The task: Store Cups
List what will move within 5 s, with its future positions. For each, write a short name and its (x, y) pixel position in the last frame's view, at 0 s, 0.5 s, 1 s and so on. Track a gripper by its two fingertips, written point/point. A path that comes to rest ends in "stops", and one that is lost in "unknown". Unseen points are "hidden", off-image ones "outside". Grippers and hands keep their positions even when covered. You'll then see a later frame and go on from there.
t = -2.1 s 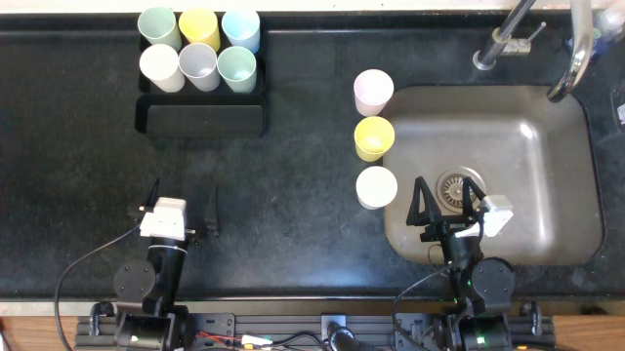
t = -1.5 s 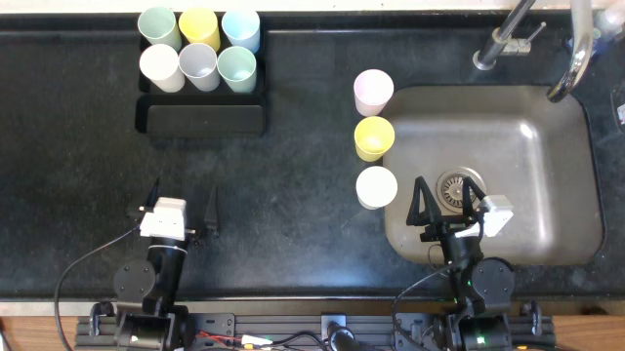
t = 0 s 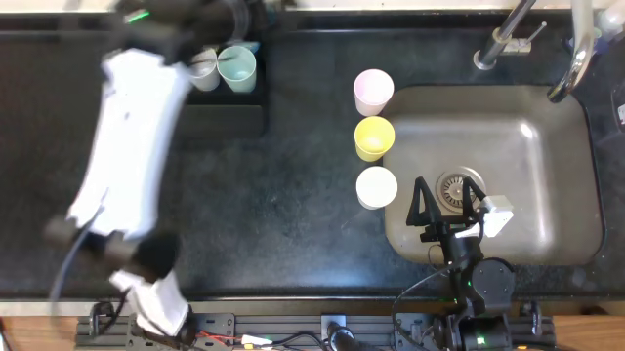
pink cup: (373, 92) (373, 92) (373, 92) (373, 92) (371, 92) (352, 86) (279, 84) (144, 106) (155, 105) (157, 105) (159, 110)
robot's left gripper: (250, 12)/(302, 4) (336, 90)/(382, 74) (326, 92)/(369, 73) (325, 99)/(368, 81) (323, 102)/(366, 85) (345, 91)/(345, 91) (218, 51)/(218, 51) (125, 121)/(125, 121) (139, 117)/(140, 116) (141, 116)/(142, 116) (134, 137)/(153, 103)

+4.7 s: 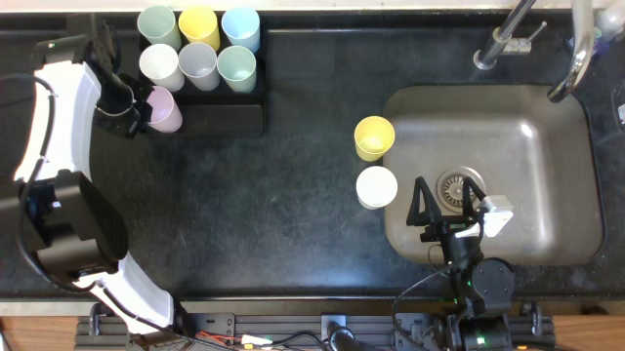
yellow cup: (374, 138) (374, 138) (374, 138) (374, 138) (374, 138) (363, 134) (352, 130) (308, 114) (208, 89) (192, 93) (198, 100)
robot's left gripper: (144, 120)/(144, 119) (132, 140)/(154, 98) (255, 91)/(302, 66) (324, 154)/(372, 141) (323, 159)/(369, 145) (322, 151)/(365, 135) (343, 140)/(344, 140) (296, 119)/(297, 119) (173, 99)/(173, 98) (176, 101)/(177, 100) (183, 110)/(184, 108)

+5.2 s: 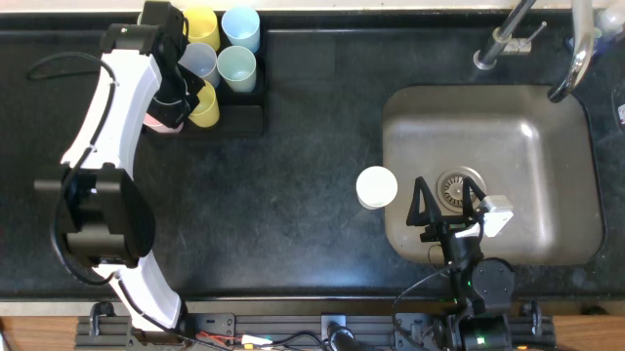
robot's left gripper: (183, 112)/(185, 110) (179, 120)/(190, 105) (167, 129)/(194, 90) (90, 204)/(144, 169) (122, 169)/(181, 167) (152, 176)/(206, 181) stops
robot's right gripper: (421, 179)/(468, 179) (421, 179)/(468, 179) (422, 179)/(468, 179) (421, 179)/(468, 179) (422, 179)/(468, 179) (422, 179)/(468, 179) (422, 179)/(468, 179) (422, 179)/(468, 179) (425, 186)/(474, 190) (414, 192)/(472, 178) (394, 182)/(434, 156)

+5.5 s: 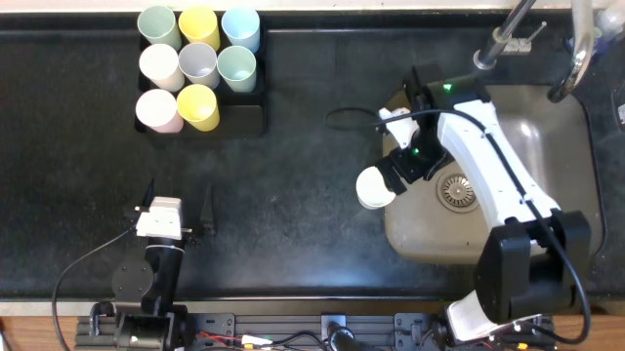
white cup: (376, 187) (381, 183) (372, 184) (338, 107) (251, 107) (247, 109) stops
robot's right gripper: (395, 190)/(431, 164) (404, 172)/(409, 169) (392, 173)/(392, 173) (357, 96)/(357, 96) (272, 94)/(272, 94) (263, 91)/(263, 91) (264, 99)/(264, 99) (264, 100)/(264, 100) (254, 107)/(271, 88) (247, 107)/(281, 74) (448, 36)/(512, 37)

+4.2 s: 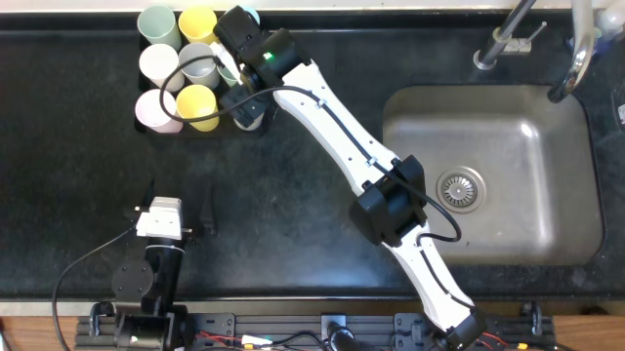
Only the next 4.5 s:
robot's right gripper: (246, 113)/(276, 78) (269, 74)/(312, 48) (451, 114)/(515, 116) (443, 161)/(502, 162) (446, 165)/(504, 170) (451, 174)/(510, 181) (451, 174)/(511, 181) (422, 180)/(479, 174) (417, 182)/(473, 174) (417, 182)/(473, 174)

